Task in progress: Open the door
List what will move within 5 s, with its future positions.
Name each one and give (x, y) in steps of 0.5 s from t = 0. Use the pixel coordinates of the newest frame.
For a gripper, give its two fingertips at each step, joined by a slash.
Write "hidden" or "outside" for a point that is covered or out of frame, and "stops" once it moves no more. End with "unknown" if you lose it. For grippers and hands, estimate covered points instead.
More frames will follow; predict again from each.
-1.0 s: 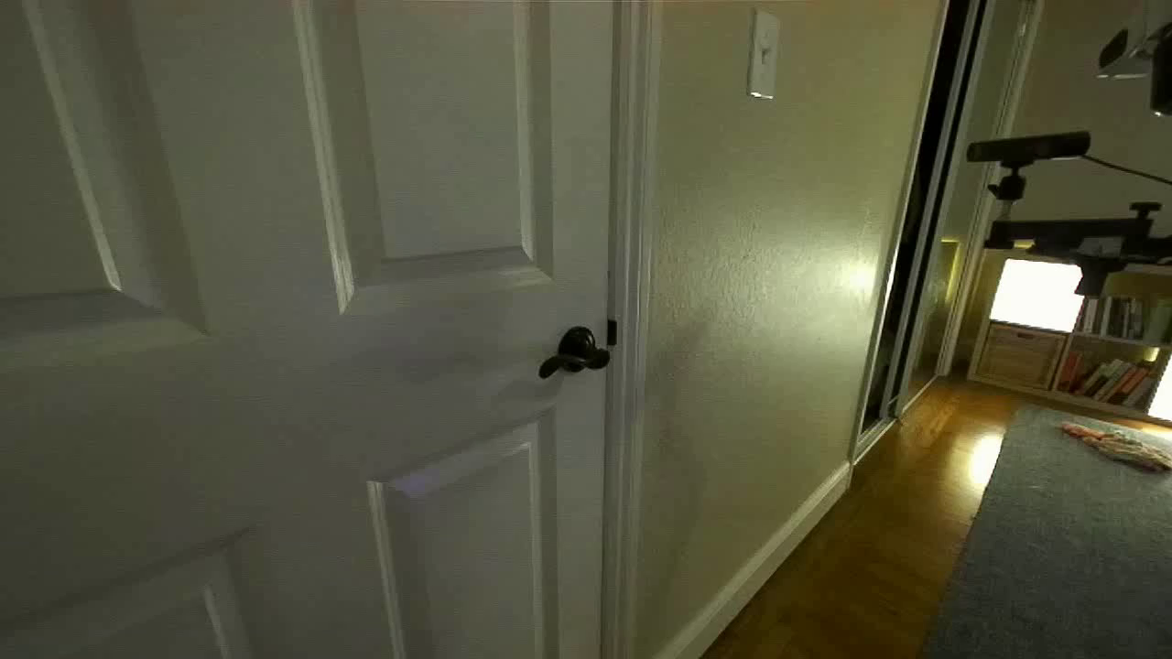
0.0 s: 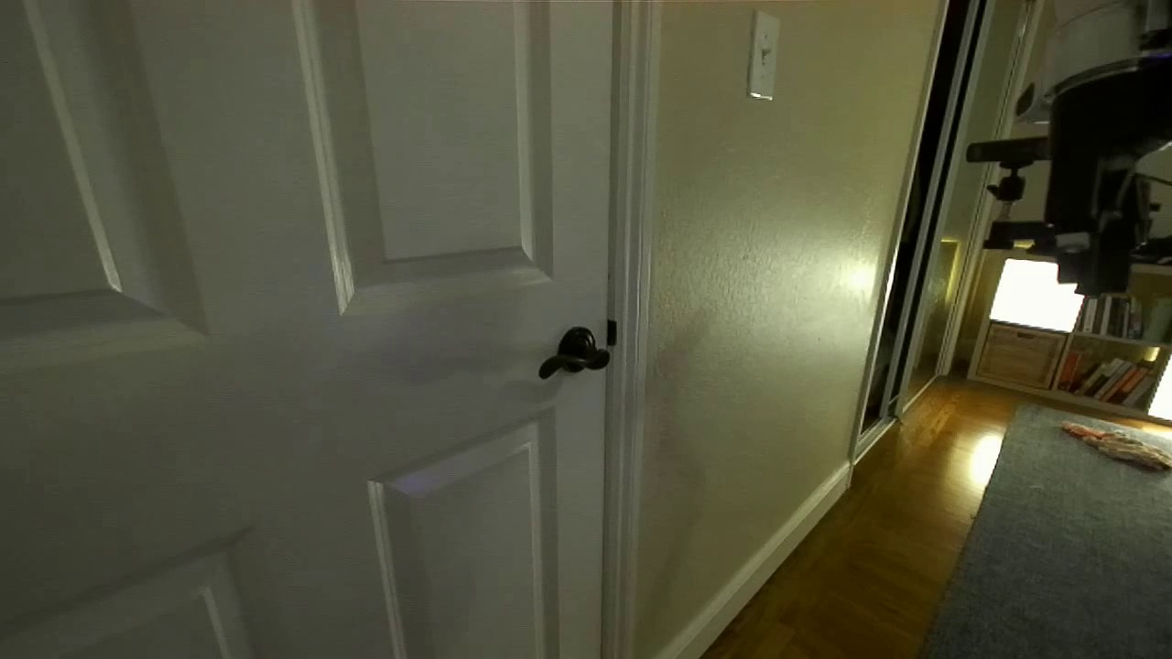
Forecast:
gripper: (1116, 291)/(1084, 283) (971, 310)/(902, 303) (909, 315)/(838, 310) (908, 314)/(837, 309) (844, 342)/(765, 333) (737, 355)/(662, 334) (648, 352)/(603, 332) (618, 358)/(556, 327) (576, 375)/(547, 359) (574, 381)/(552, 370) (585, 408)/(569, 400)

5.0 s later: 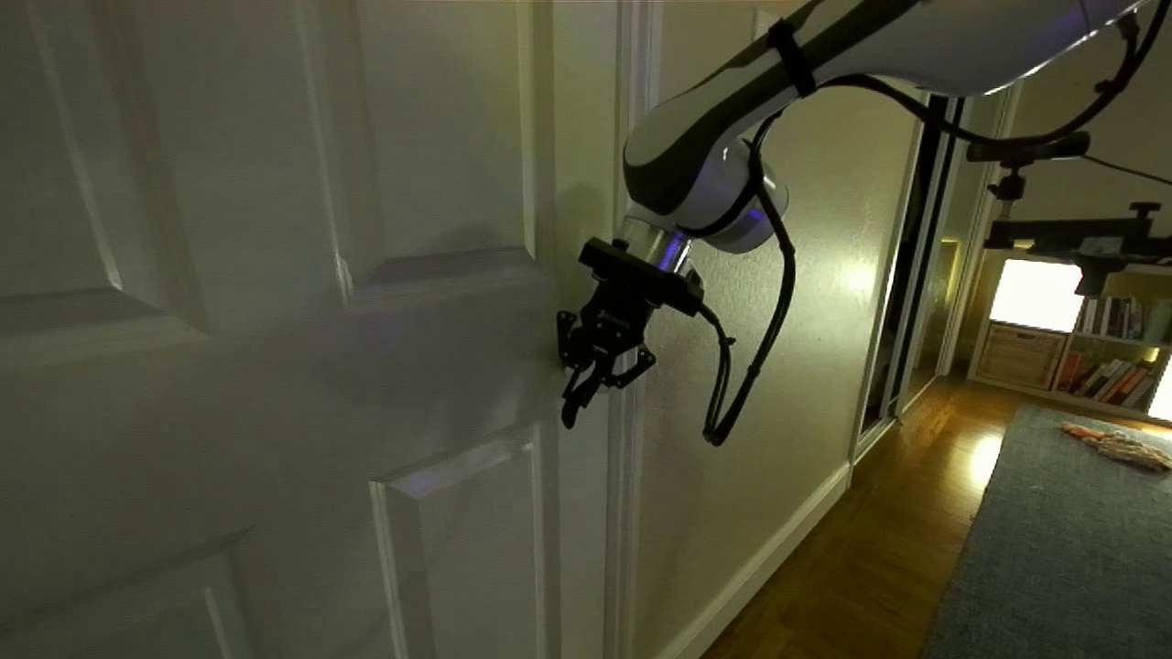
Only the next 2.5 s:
white panelled door with black lever handle: (308, 329) (320, 329) (335, 329) (356, 328) (373, 328) (381, 328)
gripper: (585, 408)/(569, 400) (606, 421)/(590, 414) (635, 438)/(619, 430) (720, 445)/(717, 444) (896, 429)/(854, 420) (1060, 314)/(992, 309)

